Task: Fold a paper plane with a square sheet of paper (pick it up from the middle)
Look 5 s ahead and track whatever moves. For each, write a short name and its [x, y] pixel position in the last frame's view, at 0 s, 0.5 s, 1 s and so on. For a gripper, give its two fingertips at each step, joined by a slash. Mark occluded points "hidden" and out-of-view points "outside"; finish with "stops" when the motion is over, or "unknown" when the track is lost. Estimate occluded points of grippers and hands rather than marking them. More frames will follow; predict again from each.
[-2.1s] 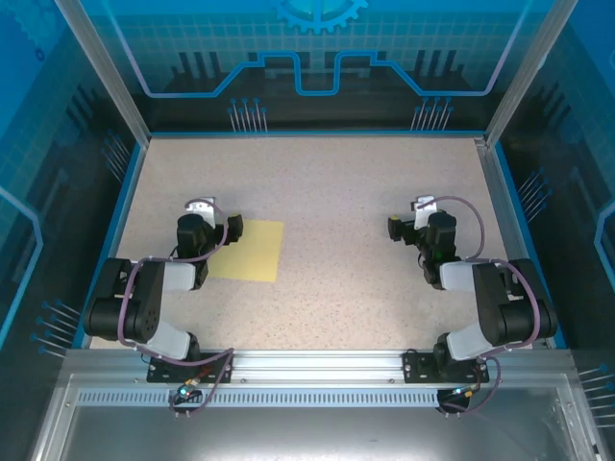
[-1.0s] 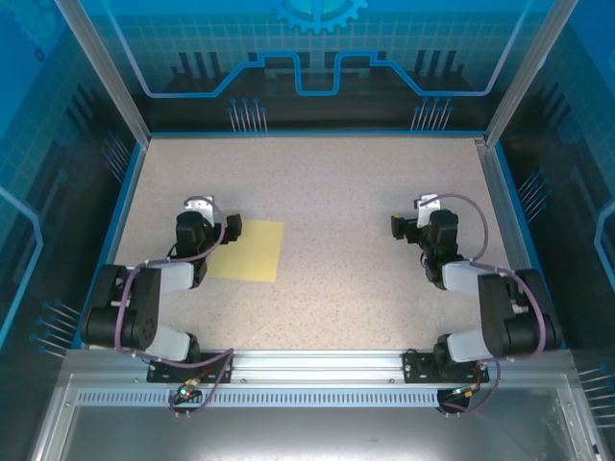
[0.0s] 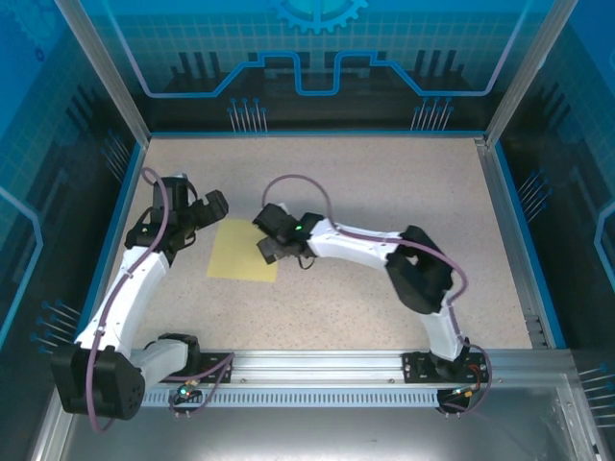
yellow paper sheet: [246, 250] [247, 250] [302, 267] [318, 267] [327, 267] [341, 266] stops
robot's left gripper: [185, 216]/[218, 201] [177, 223]/[210, 207] [176, 224]/[209, 209] [180, 224]/[212, 208] [181, 224]/[213, 208] [181, 225]/[213, 208] [187, 229]/[218, 212] stops
robot's right gripper: [272, 247]/[302, 232] [262, 263]/[288, 244] [322, 270]/[348, 251] [313, 252]/[344, 241] [282, 261]/[310, 254] [313, 256]/[342, 254] [326, 252]/[359, 252] [323, 262]/[355, 266] stops

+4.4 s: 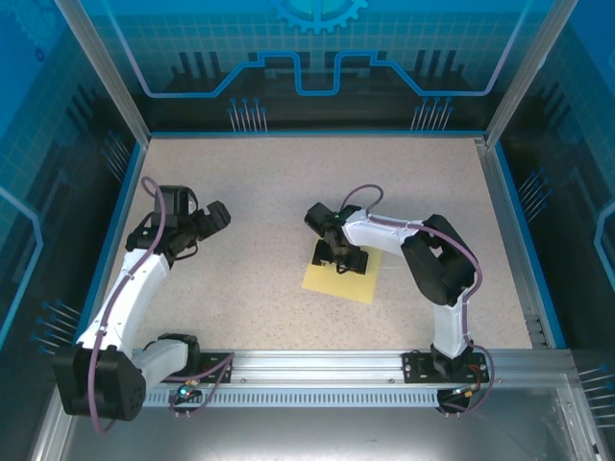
yellow paper sheet: [344, 266] [344, 265] [343, 265] [341, 262] [337, 258] [333, 254] [334, 251] [339, 251] stops
robot's left gripper: [191, 232]/[221, 215] [191, 232]/[221, 215] [191, 232]/[221, 215] [207, 234]/[233, 218] [249, 236]/[266, 226] [286, 244]/[299, 237] [297, 248]/[311, 242] [300, 250]/[314, 244] [300, 249]/[314, 242] [308, 248]/[320, 242] [313, 247]/[323, 242]
robot's right gripper: [325, 264]/[355, 270] [326, 264]/[353, 270] [327, 264]/[353, 270] [323, 253]/[334, 254] [313, 243]/[320, 244] [329, 245]/[335, 248] [344, 248]/[351, 251] stops

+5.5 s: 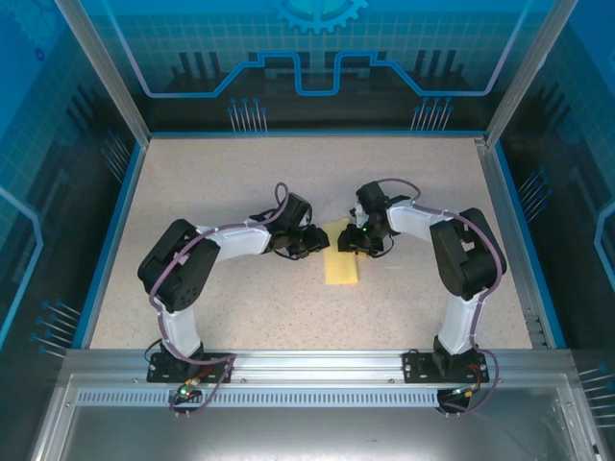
robot's right gripper: [342, 253]/[354, 255] [341, 253]/[355, 255] [341, 253]/[354, 255] [342, 254]/[355, 256] [342, 254]/[355, 257] [342, 255]/[355, 257] [342, 255]/[355, 257] [342, 255]/[355, 257] [347, 250]/[362, 254] [339, 249]/[344, 249] [336, 250]/[341, 251]

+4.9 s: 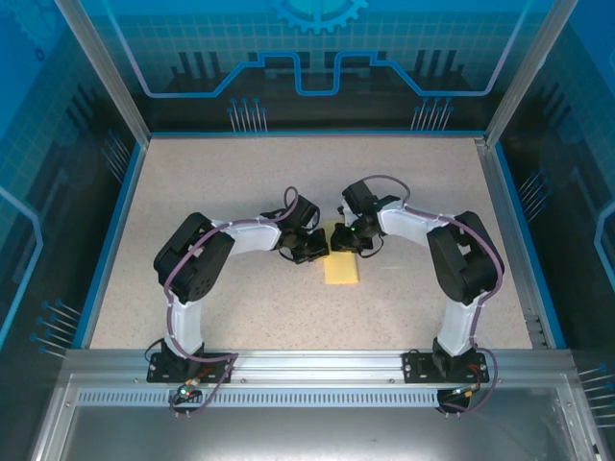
robot's right gripper: [335, 250]/[340, 250] [342, 252]/[346, 253] [345, 253]/[347, 253] [343, 252]/[345, 252] [346, 256]/[348, 257] [346, 258]/[349, 259] [348, 262]/[351, 263] [351, 270]/[353, 271] [352, 278]/[355, 278] [354, 281]/[357, 282] [347, 250]/[349, 250]

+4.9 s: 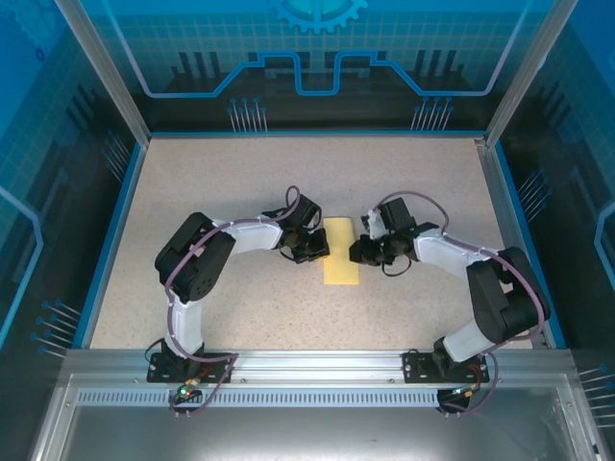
robot's right gripper: [350, 258]/[352, 259] [341, 249]/[344, 250] [343, 248]/[345, 249] [345, 241]/[348, 242] [343, 226]/[345, 227] [343, 227]/[345, 228] [344, 225]/[346, 226] [344, 220]/[347, 222] [345, 220]/[347, 221] [350, 215]/[352, 216] [347, 248]/[349, 249]

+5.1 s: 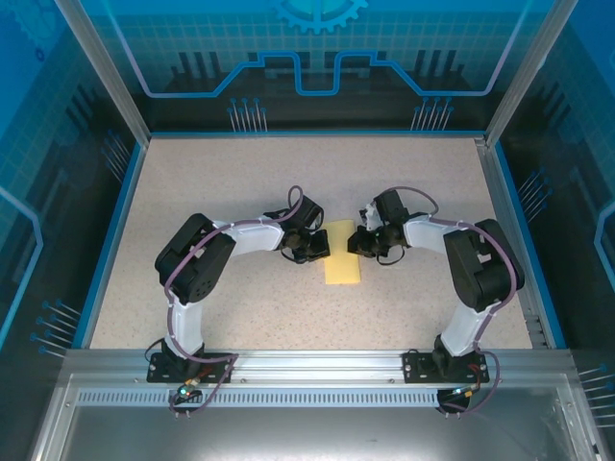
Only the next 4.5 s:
robot's left gripper: [325, 257]/[325, 256] [318, 254]/[320, 254] [327, 241]/[329, 241] [348, 239]/[350, 239] stops
robot's right gripper: [348, 250]/[350, 251] [347, 254]/[349, 255] [339, 261]/[341, 261] [351, 255]/[352, 256] [350, 258]/[351, 258] [349, 258]/[351, 259] [353, 267]/[354, 268] [359, 281]/[361, 282] [350, 262]/[352, 263] [352, 268]/[354, 269]

